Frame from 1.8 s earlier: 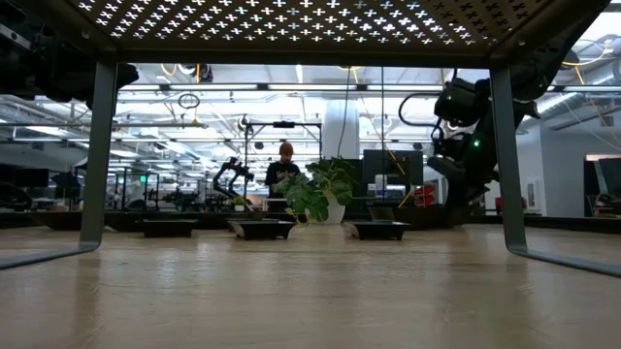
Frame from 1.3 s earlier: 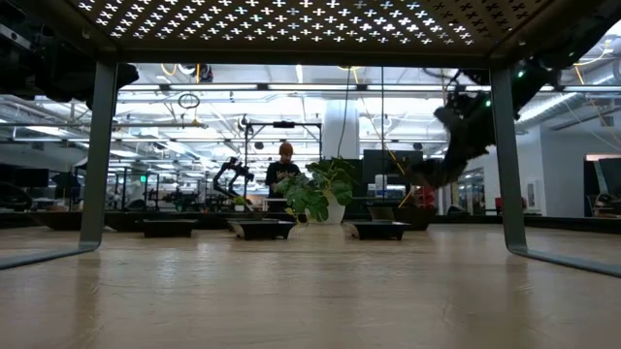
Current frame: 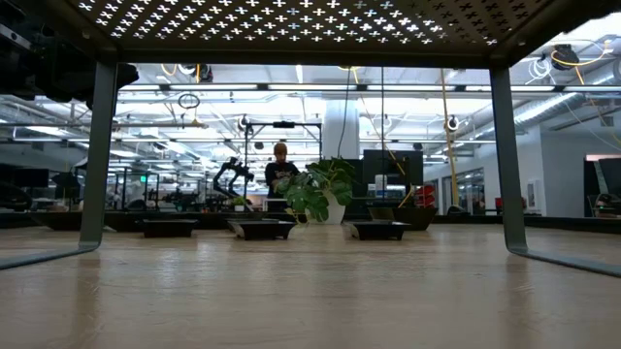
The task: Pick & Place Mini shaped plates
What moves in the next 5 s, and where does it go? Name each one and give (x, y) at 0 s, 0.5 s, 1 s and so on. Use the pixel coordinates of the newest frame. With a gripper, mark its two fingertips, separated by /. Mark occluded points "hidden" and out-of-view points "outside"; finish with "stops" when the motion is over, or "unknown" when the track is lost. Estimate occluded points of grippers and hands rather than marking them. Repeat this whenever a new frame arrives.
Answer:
robot's right gripper: outside outside outside outside outside outside outside outside outside (425, 26)/(425, 29) (414, 121)/(417, 123)

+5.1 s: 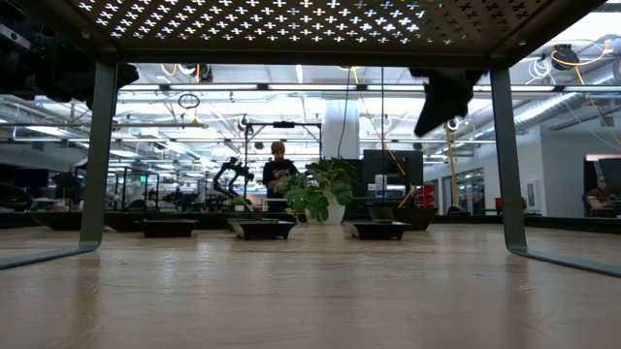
robot's right gripper: (414, 136)/(416, 138) (424, 180)/(427, 183) (424, 196)/(428, 199) (418, 201)/(422, 204) (418, 201)/(421, 204) (412, 196)/(415, 199) (416, 199)/(419, 203) (414, 197)/(422, 205) (414, 208)/(422, 214) stops

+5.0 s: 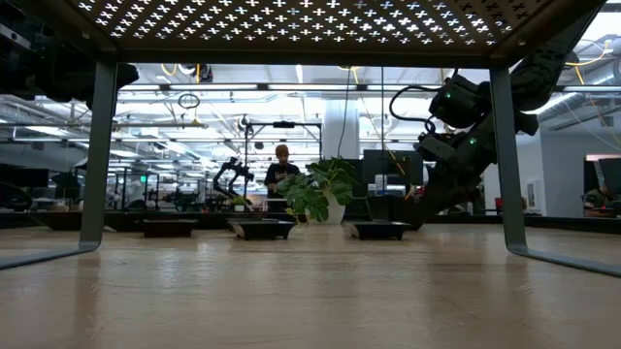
black flared mini dish: (398, 212) (396, 202) (392, 181) (390, 97) hidden hidden hidden hidden hidden hidden hidden
robot's right gripper: (417, 210)/(420, 212) (418, 211)/(418, 211) (409, 167)/(409, 167) (404, 89)/(404, 89) outside outside outside outside outside outside outside

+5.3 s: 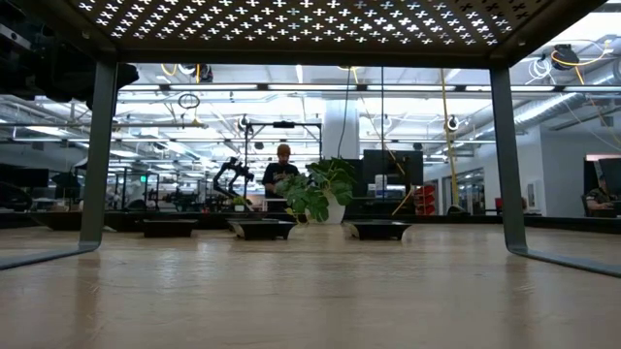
robot's left gripper: (136, 74)/(132, 71) (136, 74)/(132, 71) (136, 74)/(132, 71) (136, 74)/(132, 71) (136, 74)/(132, 71) (138, 46)/(135, 43) (148, 56)/(146, 53) (154, 55)/(152, 28) (212, 45)/(225, 31) (247, 130)/(257, 126) (254, 189)/(259, 189)
robot's right gripper: outside outside (504, 55)/(494, 61) (495, 70)/(486, 74) stops

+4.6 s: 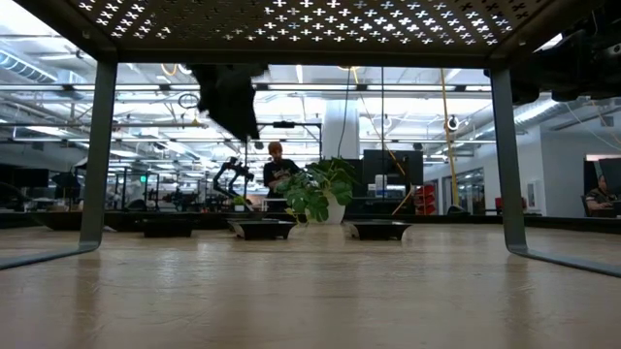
robot's left gripper: (248, 145)/(256, 144) (256, 199)/(260, 199) (260, 206)/(263, 208) (257, 226)/(259, 227) (258, 221)/(260, 224) (270, 211)/(273, 213) (265, 204)/(269, 207) (268, 207)/(270, 209) (262, 216)/(265, 219) stops

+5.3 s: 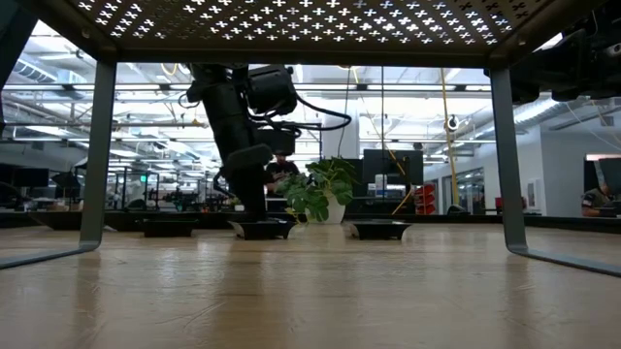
black square mini plate: (261, 225) (261, 225) (261, 225) (261, 225) (264, 222) (271, 209) (273, 160) (274, 128) hidden hidden hidden
robot's left gripper: (264, 220)/(264, 220) (263, 221)/(264, 221) (260, 224)/(261, 225) (260, 224)/(261, 225) (263, 223)/(263, 224) (278, 200)/(278, 200) (283, 156)/(283, 156) (287, 75)/(287, 75) outside outside outside

